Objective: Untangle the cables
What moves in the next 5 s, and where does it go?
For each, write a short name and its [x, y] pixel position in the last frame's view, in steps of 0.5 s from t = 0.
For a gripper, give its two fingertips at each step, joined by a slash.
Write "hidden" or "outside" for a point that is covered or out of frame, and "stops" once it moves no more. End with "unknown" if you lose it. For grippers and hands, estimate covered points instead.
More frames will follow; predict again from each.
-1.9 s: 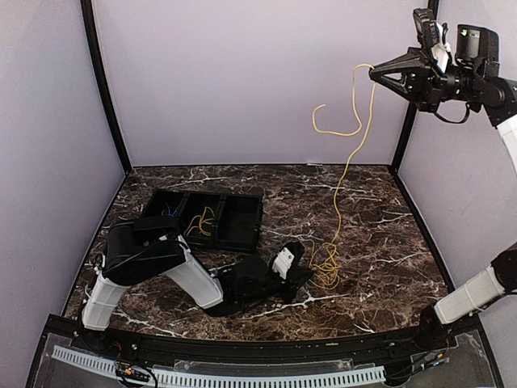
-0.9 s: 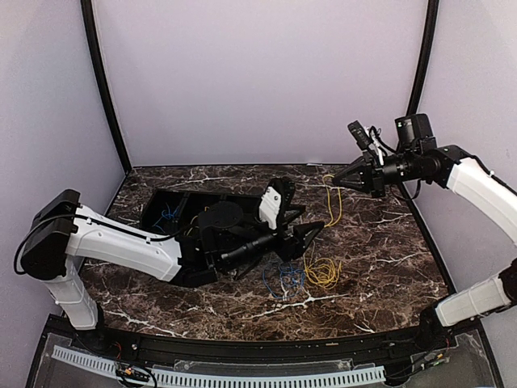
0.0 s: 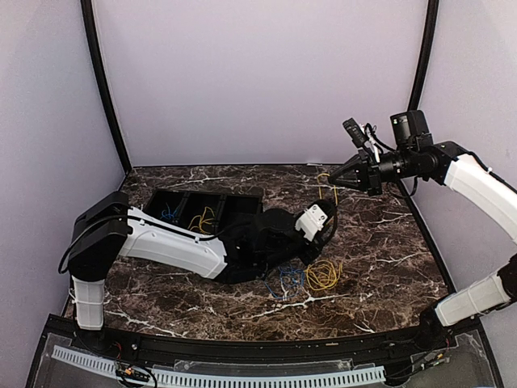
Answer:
yellow cable: [330, 213] [303, 227] [288, 226] [259, 203] [178, 162] [99, 138] [157, 170] [165, 190] [175, 192] [185, 196] [194, 206]
robot's left gripper: [327, 225]/[328, 226] [300, 213]/[300, 213] [273, 192]/[274, 192] [251, 168]/[252, 168] [163, 63]/[164, 63] [98, 33]/[98, 33] [147, 102]/[147, 102] [160, 120]/[160, 120] [174, 121]/[174, 121] [193, 146]/[194, 146] [209, 137]/[209, 137]
robot's right gripper: [329, 180]/[329, 180] [328, 210]/[328, 195] [304, 275]/[302, 250] [296, 275]/[296, 270] [294, 278]/[295, 273] [294, 268]/[296, 253] [317, 218]/[323, 193] [341, 228]/[352, 206] stops

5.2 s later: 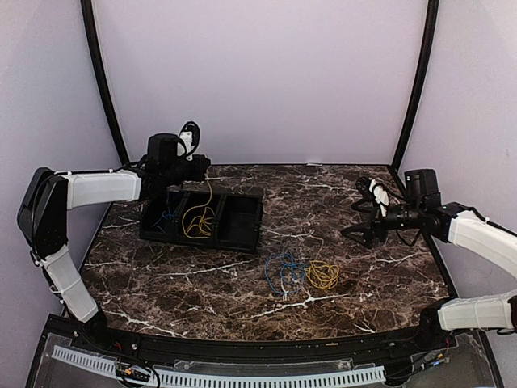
yellow cable: [198, 214] [198, 221] [198, 223] [199, 222] [198, 225] [198, 226] [196, 216] stops
robot's left gripper: [209, 162]/[209, 162] [204, 181]/[204, 181] [204, 198]/[205, 198] [209, 198]/[210, 198] [207, 212]/[207, 212] [202, 215]/[211, 213] [193, 191]/[203, 188] [221, 207]/[230, 208] [258, 242]/[266, 248] [269, 253]/[278, 259] [290, 254]/[303, 266]
robot's right gripper: [343, 232]/[353, 207] [343, 233]/[352, 208] [342, 235]/[352, 210] [342, 235]/[352, 210] [343, 237]/[352, 212] [342, 241]/[351, 216] [342, 241]/[351, 216] [343, 242]/[350, 219] [340, 261]/[341, 249] [334, 268]/[334, 265] [332, 240]/[332, 240]

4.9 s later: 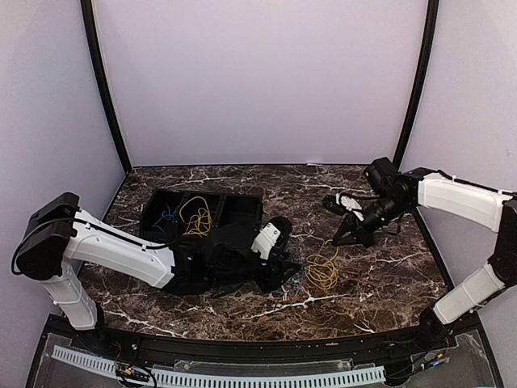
yellow cable: [323, 269] [322, 251] [319, 209] [318, 185] [287, 218] [266, 210] [211, 206] [193, 206] [195, 214] [198, 222] [198, 226]
robot's left gripper: [288, 255]/[300, 266] [321, 232]/[332, 244] [316, 209]/[316, 209] [317, 201]/[317, 201] [293, 214]/[294, 214] [270, 192]/[270, 192] [220, 167]/[220, 167] [200, 162]/[201, 162] [212, 189]/[212, 189] [210, 207]/[210, 207] [206, 217]/[213, 217]
robot's right gripper: [333, 243]/[333, 243] [322, 216]/[322, 216] [335, 151]/[335, 151] [360, 138]/[360, 136] [347, 214]/[349, 205] [347, 232]/[350, 222] [348, 233]/[351, 221] [348, 235]/[352, 222] [348, 235]/[351, 222] [346, 237]/[350, 224] [344, 241]/[347, 227]

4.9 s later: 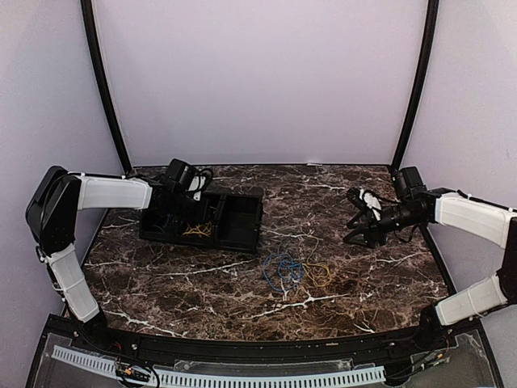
blue cable: [284, 272] [284, 272] [284, 272] [284, 272] [284, 272] [284, 272] [284, 272] [284, 271] [280, 269] [274, 268] [259, 254]
robot's left gripper: [208, 216]/[212, 217] [198, 201]/[206, 201] [217, 202]/[224, 205] [268, 257]/[275, 263] [265, 263]/[272, 265] [266, 268]/[267, 268] [259, 255]/[269, 257] [262, 265]/[267, 266] [259, 263]/[260, 263] [262, 259]/[262, 259] [248, 236]/[248, 236]
robot's right gripper: [345, 240]/[348, 227] [343, 243]/[346, 229] [343, 243]/[346, 229] [343, 245]/[345, 232] [342, 246]/[345, 234] [341, 247]/[344, 235] [338, 251]/[340, 239] [326, 257]/[326, 240] [305, 277]/[302, 249] [281, 279]/[276, 249] [274, 274]/[273, 269]

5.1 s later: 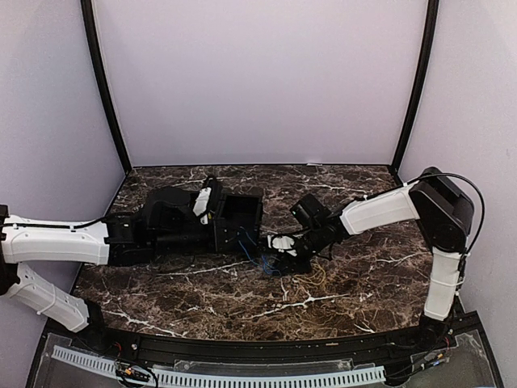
blue cable: [256, 251] [210, 221] [159, 198] [162, 207] [195, 225] [210, 225] [160, 179] [149, 181] [164, 201] [164, 211] [164, 221]
robot's left gripper: [243, 232]/[243, 232] [150, 128]/[150, 128] [122, 138]/[123, 138] [133, 152]/[134, 152] [199, 187]/[199, 187] [193, 169]/[194, 170] [147, 132]/[147, 132] [144, 143]/[144, 143] [155, 172]/[155, 172] [157, 187]/[158, 188] [171, 205]/[171, 205]
robot's right gripper: [274, 274]/[274, 270] [280, 270]/[280, 267] [284, 271]/[284, 261] [292, 245]/[290, 227] [288, 213]/[286, 199] [312, 250]/[311, 236] [332, 246]/[334, 230] stops

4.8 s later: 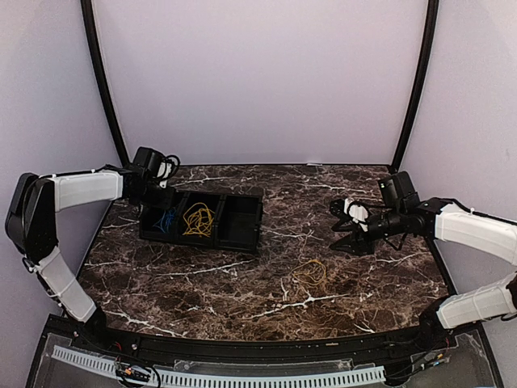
thin yellow cable: [309, 272] [309, 272] [309, 272] [309, 272] [309, 272] [309, 272] [309, 272] [309, 272] [310, 272] [311, 264] [313, 248]
robot's left gripper: [169, 201]/[169, 201] [173, 209]/[173, 209] [173, 217]/[174, 217] [164, 205]/[173, 207] [146, 183]/[165, 186] [201, 188]/[213, 195] [255, 254]/[266, 263] [267, 253]/[279, 257] [273, 256]/[286, 260] [284, 251]/[297, 258] [313, 243]/[323, 253]
robot's right gripper: [331, 247]/[333, 230] [331, 247]/[333, 229] [331, 247]/[333, 229] [332, 247]/[334, 229] [331, 248]/[334, 230] [331, 250]/[334, 232] [336, 261]/[337, 247] [319, 267]/[319, 253] [315, 264]/[315, 259] [315, 252]/[315, 252] [311, 221]/[311, 221]

